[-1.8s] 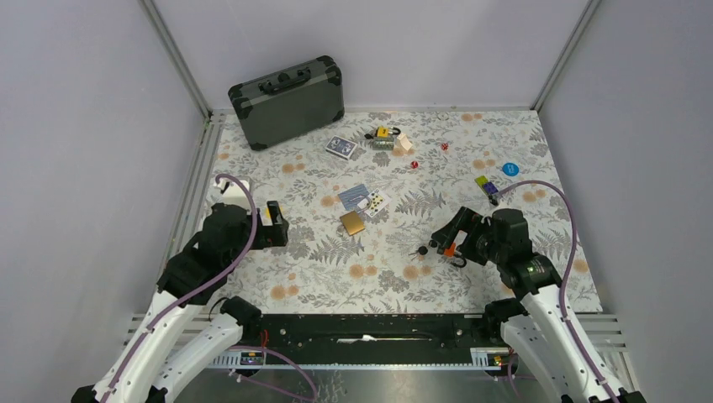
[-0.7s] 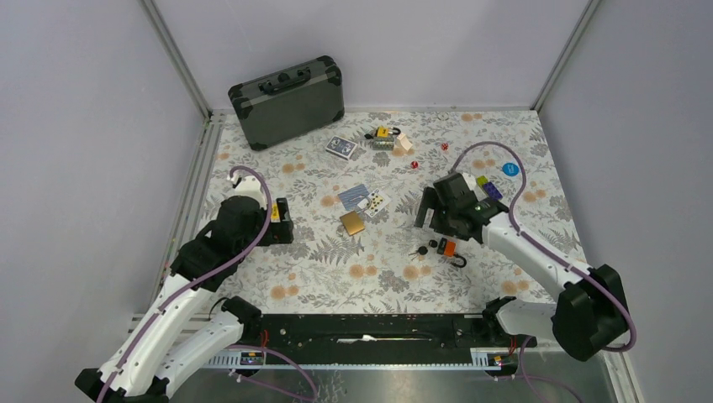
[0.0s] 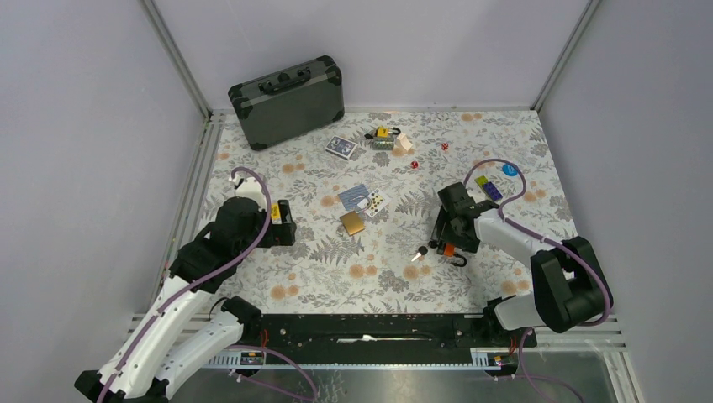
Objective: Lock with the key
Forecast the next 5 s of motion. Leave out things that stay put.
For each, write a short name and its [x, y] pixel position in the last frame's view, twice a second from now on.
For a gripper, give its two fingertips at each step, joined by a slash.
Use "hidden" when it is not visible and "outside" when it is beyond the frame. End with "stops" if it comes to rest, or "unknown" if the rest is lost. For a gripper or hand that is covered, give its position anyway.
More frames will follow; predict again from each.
orange padlock: [451, 252] [450, 251] [432, 250] [408, 254] hidden hidden hidden [366, 247] [372, 255] stops
robot's left gripper: [260, 225]/[295, 225] [260, 225]/[295, 225] [296, 223]/[326, 235] [366, 244]/[392, 267] [376, 237]/[405, 255] [386, 246]/[399, 253] [377, 245]/[385, 248] [361, 246]/[367, 247] [375, 261]/[379, 262] stops
robot's right gripper: [439, 240]/[463, 248] [440, 242]/[455, 246] [422, 231]/[435, 236] [389, 246]/[400, 249] [382, 245]/[392, 249] [382, 242]/[392, 246] [393, 236]/[410, 240] [407, 251]/[417, 235] [389, 266]/[391, 249] [373, 285]/[373, 276] [371, 280]/[371, 277]

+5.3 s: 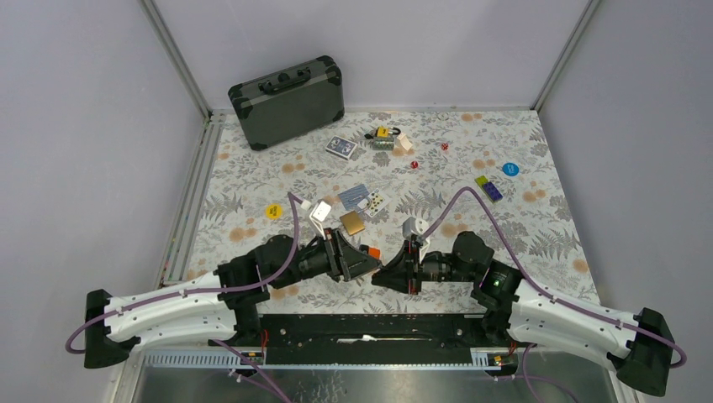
orange padlock: [373, 256] [373, 267] [372, 270] [375, 266] [377, 269] [375, 272] [370, 273] stops
robot's left gripper: [374, 259]/[381, 261] [362, 255]/[379, 260] [356, 249]/[373, 259] [366, 258]/[374, 270] [377, 266]/[379, 272] [368, 268]/[371, 274] stops
robot's right gripper: [371, 280]/[372, 277] [376, 279]/[376, 277] [376, 280]/[376, 278] [378, 277]/[378, 275] [380, 280]/[380, 275] [394, 278]/[396, 251] [384, 273]/[386, 259] [384, 269]/[385, 267] stops

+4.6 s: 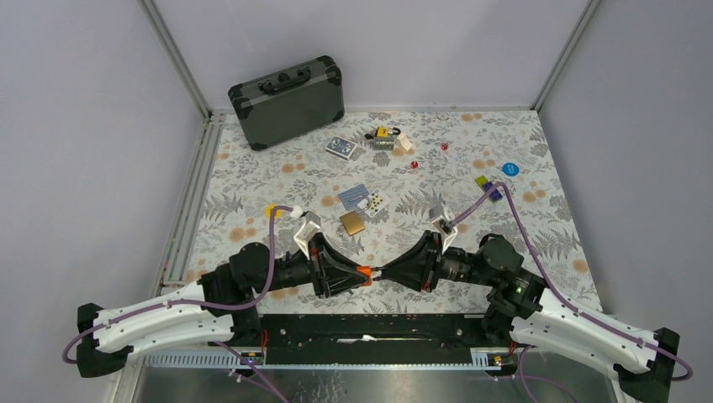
orange padlock: [368, 274] [368, 274] [368, 274] [366, 274] [365, 275] [366, 274] [370, 274] [379, 270] [382, 269] stops
black keys of the orange padlock: hidden hidden hidden [346, 289] [348, 292] [349, 293] hidden [359, 274] stops
robot's right gripper: [380, 273]/[381, 268] [382, 272]/[382, 271] [378, 274]/[379, 272] [374, 273]/[374, 272] [372, 274]/[372, 272] [370, 275]/[371, 274] [378, 272]/[378, 270] [388, 269]/[389, 267] [391, 268]/[391, 266] stops

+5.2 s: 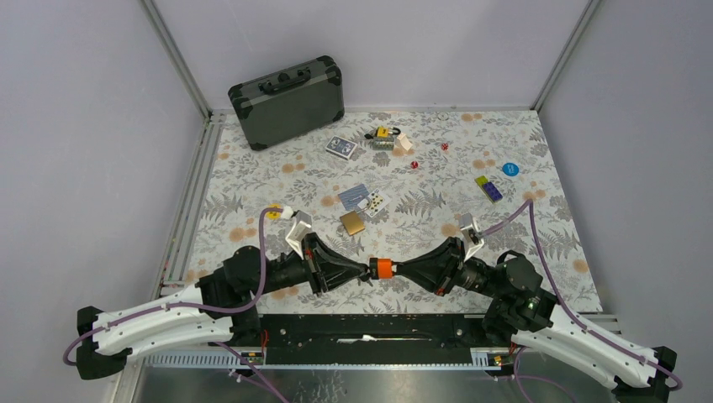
orange padlock: [385, 268] [385, 268] [385, 267] [384, 269] [388, 270] [413, 257] [426, 263] [427, 268] stops
black keys of the orange padlock: [363, 275] [363, 272] [363, 272] [362, 277] [356, 281] [328, 272] [308, 277] [308, 284] stops
robot's left gripper: [364, 267]/[365, 269] [362, 266]/[362, 267] [351, 256]/[359, 273] [366, 264]/[368, 268] [358, 269]/[358, 270] [325, 252]/[326, 252] [302, 270]/[303, 269] [286, 276]/[310, 268] [283, 271]/[312, 262] [269, 243]/[301, 234] [266, 231]/[300, 232]
robot's right gripper: [396, 267]/[396, 266] [396, 266]/[397, 264] [396, 266]/[397, 265] [395, 268]/[395, 266] [396, 269]/[396, 268] [409, 244]/[410, 244] [432, 266]/[433, 266] [432, 262]/[439, 264] [433, 252]/[446, 255] [411, 220]/[436, 221] [370, 151]/[392, 152]

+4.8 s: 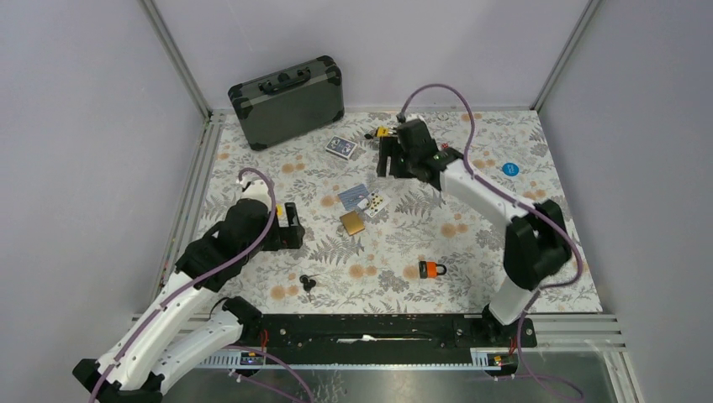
yellow padlock: [385, 131] hidden hidden hidden hidden hidden [411, 212] [406, 274] [396, 282] stops
black keys of the yellow padlock: [369, 136] [369, 136] [369, 136] [368, 137] [367, 125] [381, 154] [396, 221] [393, 283] [381, 289] stops
robot's left gripper: [269, 230]/[303, 229] [265, 229]/[299, 231] [269, 229]/[303, 232] [273, 230]/[306, 234] [273, 230]/[306, 234] [271, 229]/[305, 233] [287, 226]/[317, 231] [295, 239]/[322, 241] [295, 240]/[321, 242] [302, 243]/[328, 246] [354, 259]/[378, 280]
robot's right gripper: [379, 170]/[403, 171] [361, 133]/[382, 135] [369, 126]/[390, 127] [378, 134]/[387, 135] [376, 127]/[387, 127] [385, 127]/[397, 127] [410, 217]/[420, 217] [400, 283]/[411, 280] [384, 280]/[399, 278] [385, 269]/[405, 265] [412, 244]/[437, 247]

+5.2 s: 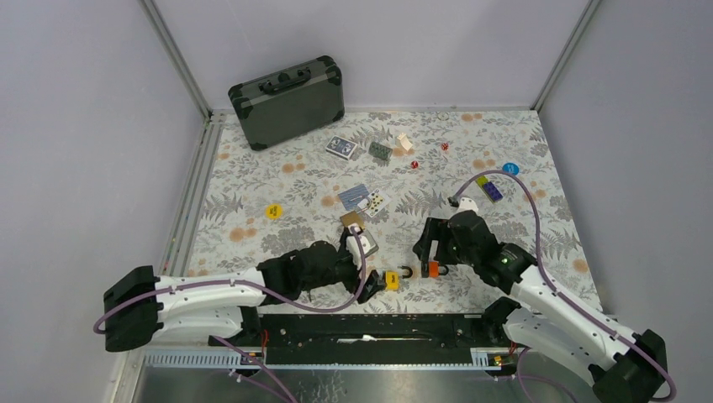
yellow padlock: [396, 278] [396, 278] [395, 277] [393, 276] [394, 277] [393, 274] [383, 270] [371, 280] stops
robot's left gripper: [369, 255]/[387, 284] [388, 268]/[393, 302] [387, 259]/[394, 289] [389, 266]/[394, 291] [389, 269]/[393, 291] [388, 275]/[390, 291] [378, 262]/[380, 281] [365, 275]/[367, 294] stops
robot's right gripper: [414, 248]/[439, 250] [416, 250]/[440, 251] [413, 255]/[438, 254] [413, 256]/[438, 255] [413, 256]/[438, 255] [414, 254]/[438, 253] [403, 251]/[420, 241] [390, 251]/[397, 245] [385, 262]/[388, 260] [380, 272]/[382, 271] [376, 277]/[382, 273]

